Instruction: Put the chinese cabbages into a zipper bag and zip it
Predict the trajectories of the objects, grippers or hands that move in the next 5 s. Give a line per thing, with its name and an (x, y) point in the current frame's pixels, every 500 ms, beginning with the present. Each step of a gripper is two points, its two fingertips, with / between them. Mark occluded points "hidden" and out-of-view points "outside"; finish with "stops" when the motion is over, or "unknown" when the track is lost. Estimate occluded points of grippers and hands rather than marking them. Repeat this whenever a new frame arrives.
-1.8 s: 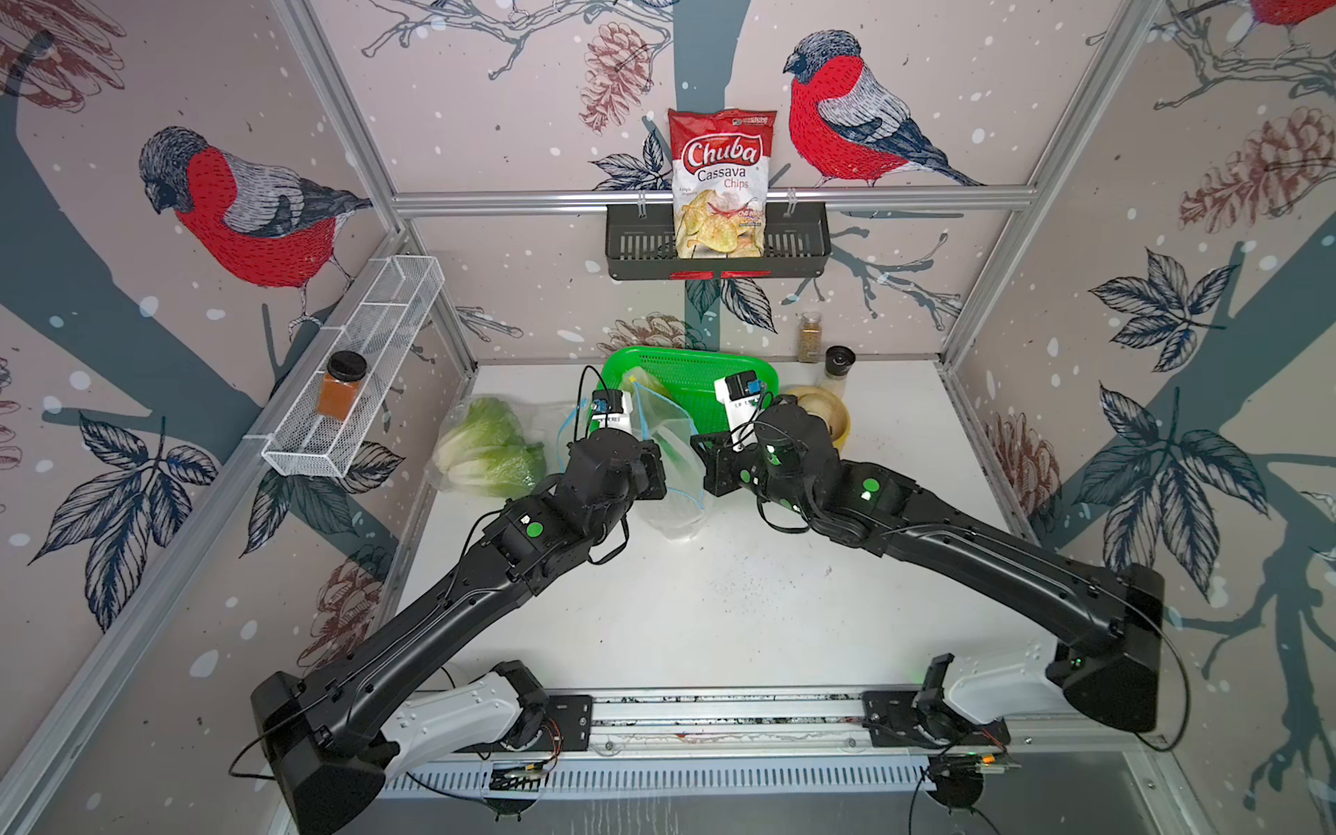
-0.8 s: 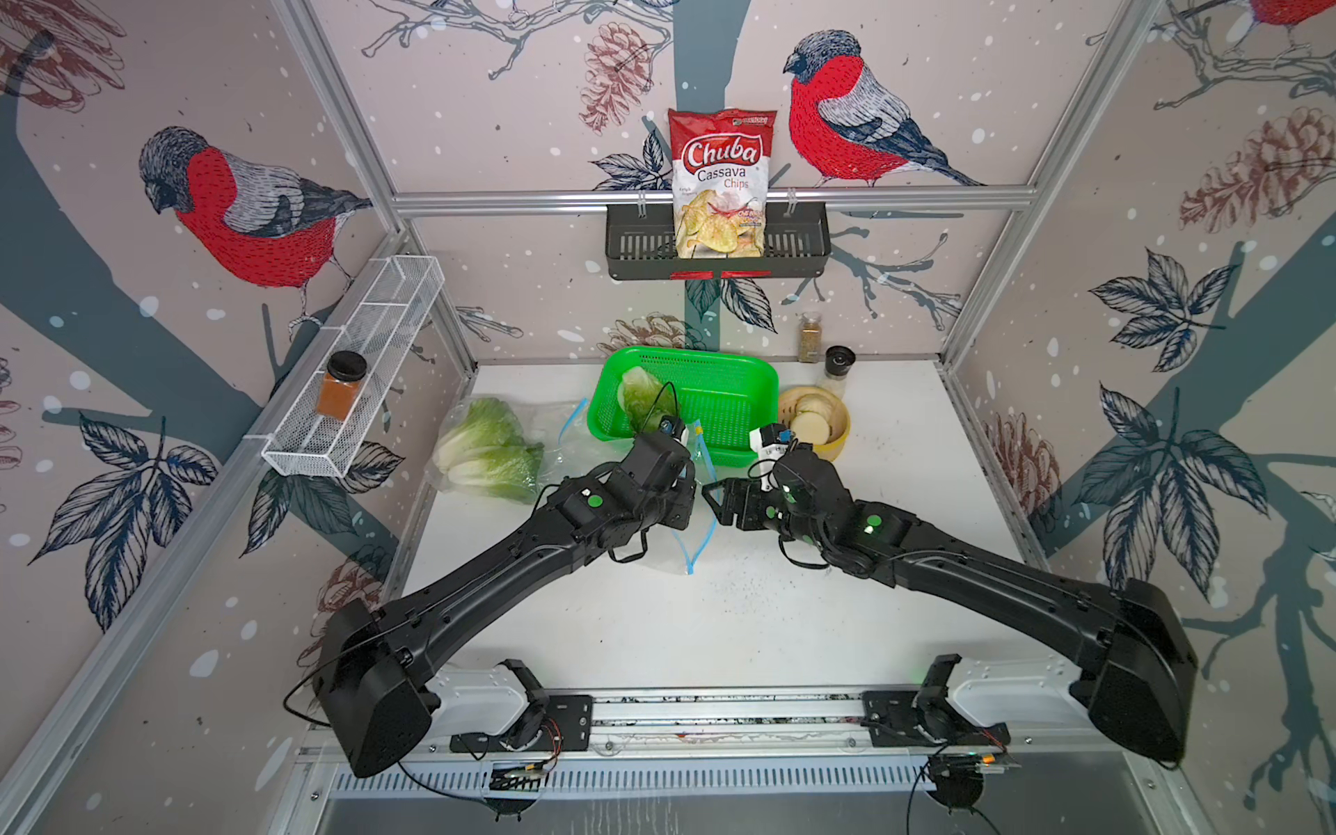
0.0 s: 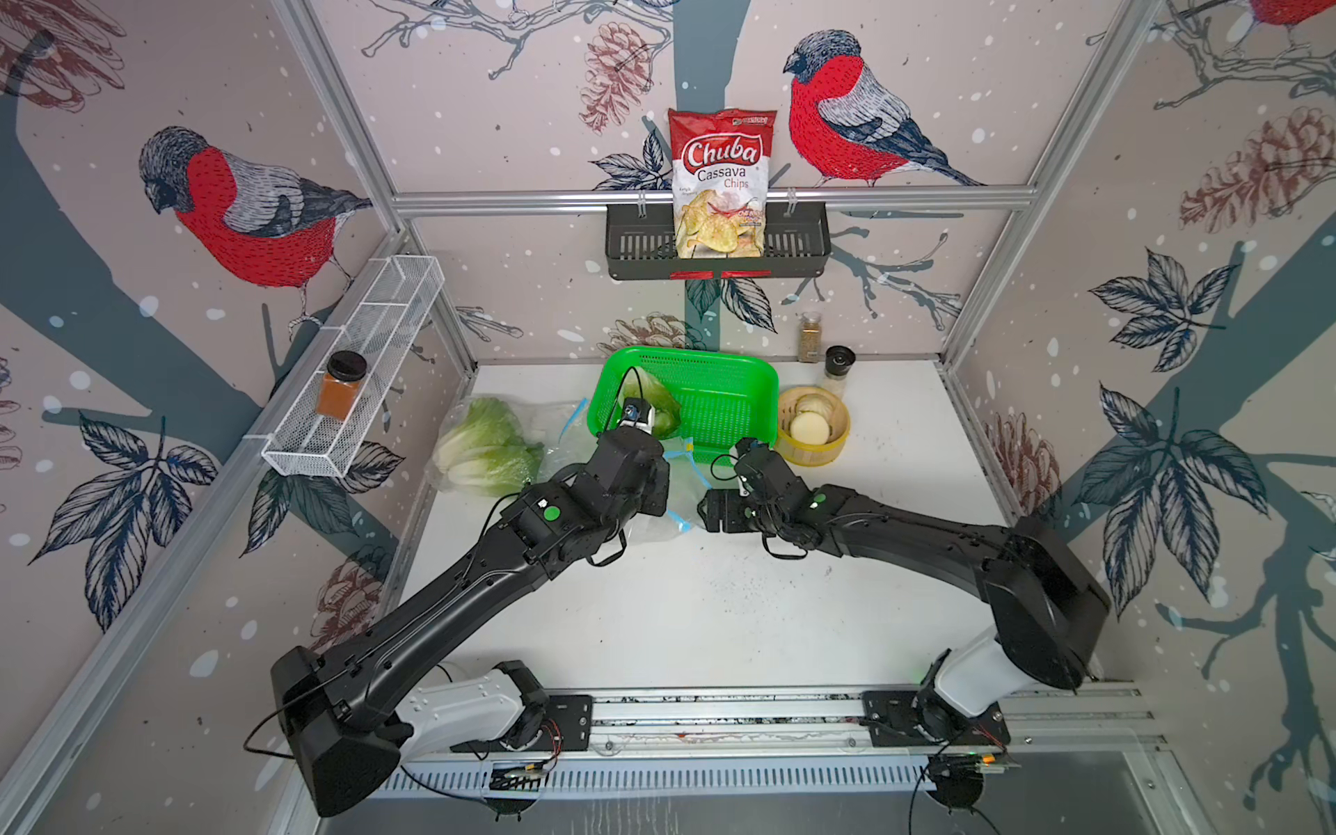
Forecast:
chinese cabbage: (649, 403) (649, 403) (649, 403) (650, 403) (658, 410) (660, 411) (660, 411) (658, 409) (662, 409) (681, 409) (714, 415)
robot's left gripper: (650, 465)/(652, 465) (655, 478)/(657, 478) (650, 477)/(651, 477) (631, 475)/(634, 476) (622, 474)/(625, 474) (610, 467)/(613, 467) (600, 465)/(603, 465) (601, 467)/(604, 467) (608, 465)/(611, 465) (617, 466)/(619, 466) (644, 469)/(645, 469)
robot's right gripper: (699, 508)/(741, 507) (723, 468)/(766, 468) (746, 429)/(791, 441) (759, 442)/(806, 449) (770, 436)/(819, 443) (681, 418)/(722, 428) (650, 428)/(685, 440) (649, 411)/(680, 426) (664, 408)/(680, 418) (686, 405)/(687, 406) (733, 397)/(734, 397)

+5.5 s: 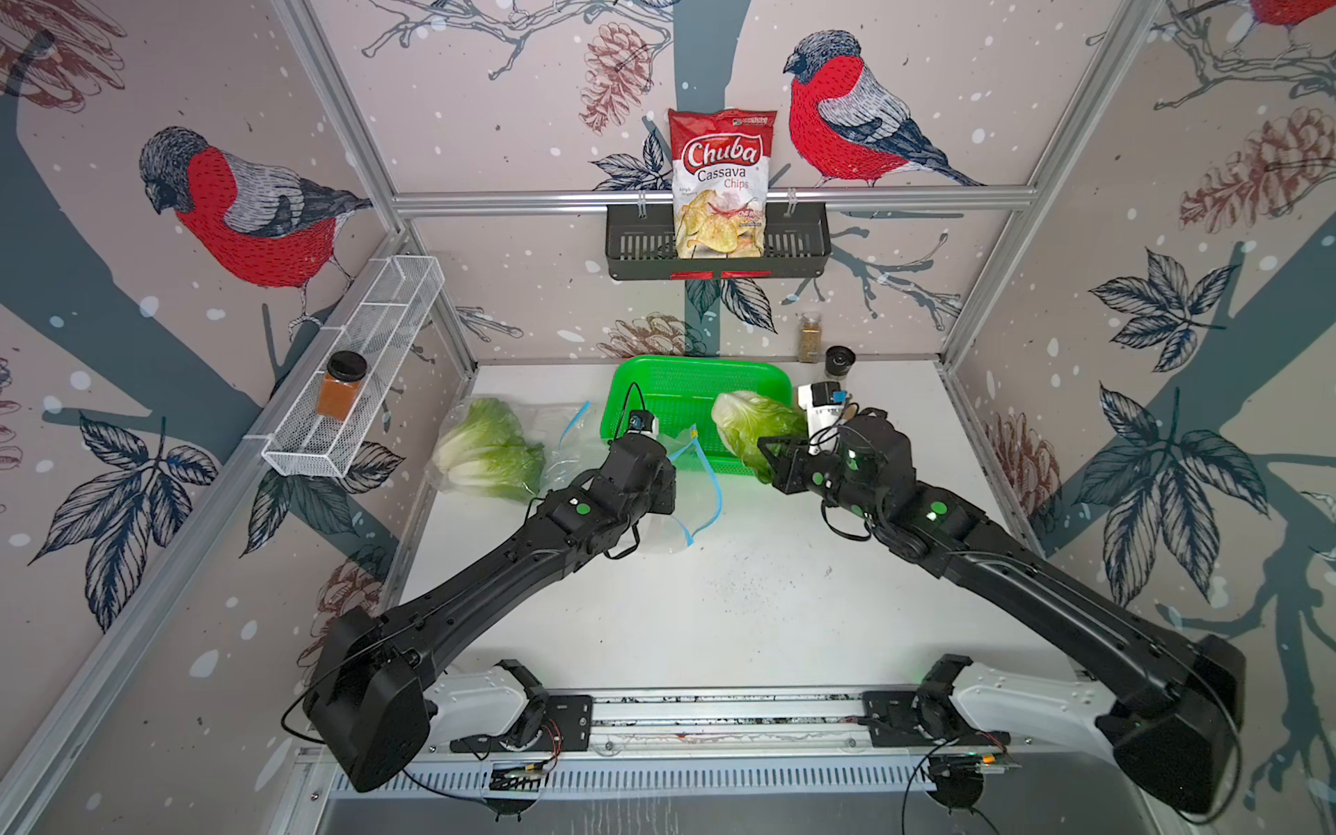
clear zipper bag with blue seal: (658, 495) (657, 497) (655, 499) (656, 503) (660, 505) (659, 506) (656, 507) (659, 503) (667, 493) (672, 475) (685, 474)
chinese cabbage: (758, 432) (723, 481) (701, 507) (678, 507) (671, 515) (668, 519) (664, 522) (666, 518) (666, 508) (667, 499) (681, 507)
robot's left gripper: (660, 472)/(661, 472) (662, 469)/(664, 469) (672, 468)/(674, 468) (683, 470)/(685, 471) (666, 461)/(668, 462) (665, 462)/(667, 462) (664, 462)/(665, 462) (665, 463)/(666, 463) (665, 454)/(666, 454) (665, 399)/(666, 399) (676, 409)/(677, 410)
robot's right gripper: (759, 442)/(761, 442) (736, 495)/(738, 494) (721, 518)/(723, 517) (686, 509)/(689, 507) (685, 494)/(710, 474) (702, 485)/(720, 479) (703, 506)/(716, 501) (705, 522)/(715, 519) (702, 509)/(703, 509) (675, 465)/(676, 465) (680, 464)/(682, 463)

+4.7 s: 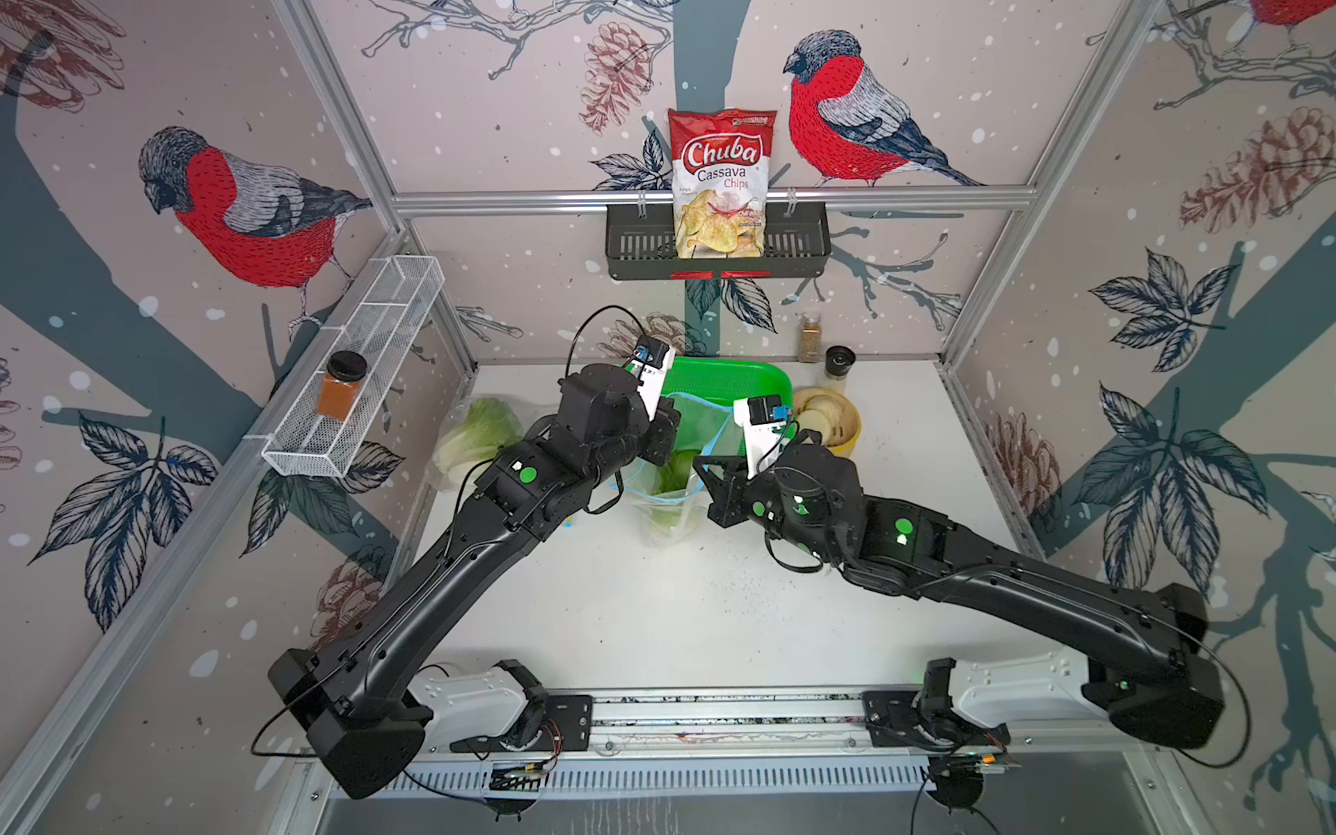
clear zipper bag with blue seal: (674, 466) (695, 481) (711, 493) stops
chinese cabbage: (668, 495) (693, 518) (713, 534) stops
robot's left gripper: (670, 402)/(671, 403) (688, 419)/(689, 420) (697, 425)/(698, 426) (698, 421)/(699, 422) (700, 421)/(701, 422) (700, 417)/(701, 418) (697, 415)/(698, 416) (683, 403)/(698, 417) (696, 394)/(715, 414) (747, 411)/(760, 435) (761, 416)/(768, 434)
robot's right gripper: (695, 461)/(697, 461) (689, 450)/(704, 447) (791, 415)/(812, 412) (790, 435)/(805, 425) (766, 431)/(775, 416) (748, 433)/(751, 423) (760, 432)/(760, 431) (752, 434)/(752, 433) stops

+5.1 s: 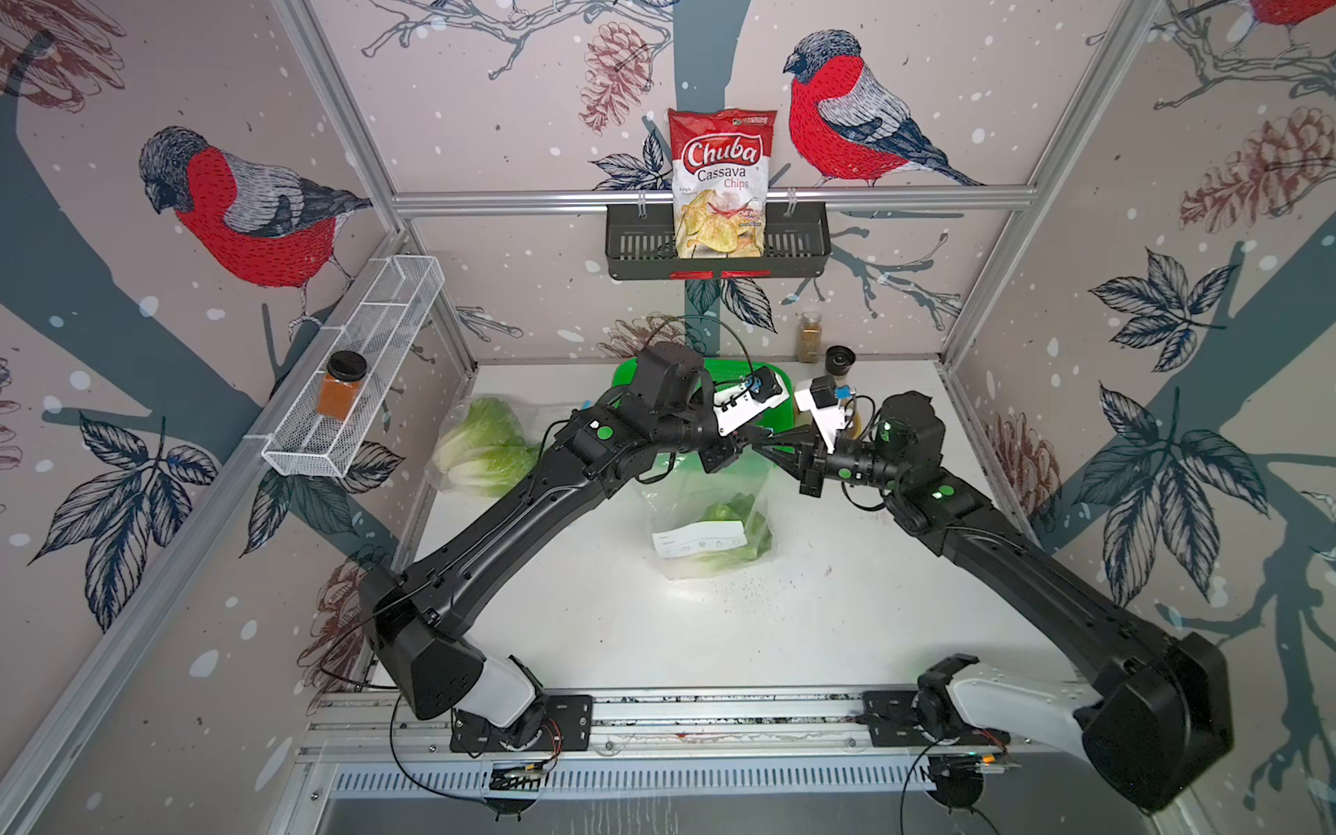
clear zipper bag with blue seal: (708, 495) (708, 495) (708, 493) (713, 491) (729, 484) (747, 482) (760, 478) (781, 469) (812, 441) (837, 457) (799, 501)
chinese cabbage: (718, 536) (718, 536) (718, 534) (723, 533) (741, 520) (760, 518) (779, 514) (802, 508) (833, 486) (864, 500) (831, 547)
robot's left gripper: (762, 418)/(769, 433) (765, 429)/(766, 432) (763, 427)/(764, 430) (751, 423)/(752, 426) (723, 419)/(724, 422) (700, 430)/(701, 433) (679, 438)/(681, 441) (670, 435)/(672, 438) (673, 417)/(690, 436) (645, 412)/(679, 428) (611, 447)/(649, 451)
robot's right gripper: (753, 444)/(753, 443) (757, 444)/(757, 443) (759, 441)/(760, 441) (763, 439)/(763, 438) (774, 432)/(774, 432) (795, 420)/(795, 420) (816, 415)/(816, 415) (830, 413)/(831, 413) (856, 390)/(856, 390) (883, 392)/(884, 392) (756, 487)/(757, 486)

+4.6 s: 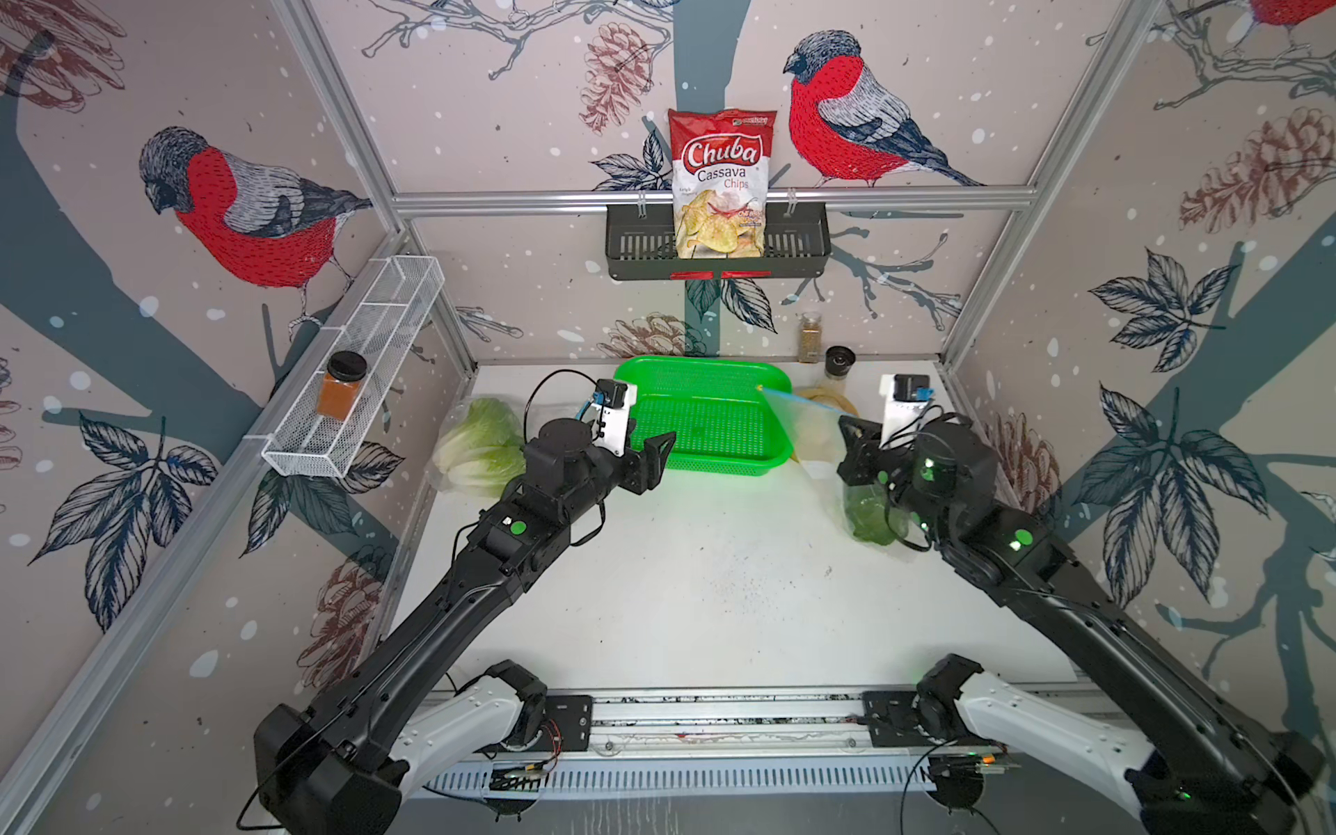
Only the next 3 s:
clear zipper bag with blue seal: (843, 466) (783, 514) (764, 522) stops
chinese cabbage: (873, 507) (816, 562) (807, 557) stops
robot's left gripper: (637, 422)/(673, 435) (599, 456)/(637, 457) (577, 474)/(615, 469) (527, 491)/(580, 473) (484, 514)/(535, 495) (503, 482)/(555, 471) (497, 476)/(549, 463)
robot's right gripper: (842, 419)/(843, 419) (730, 509)/(731, 509) (661, 567)/(680, 551) (767, 434)/(818, 437) (938, 485)/(988, 519) (900, 472)/(951, 491) (896, 462)/(948, 477)

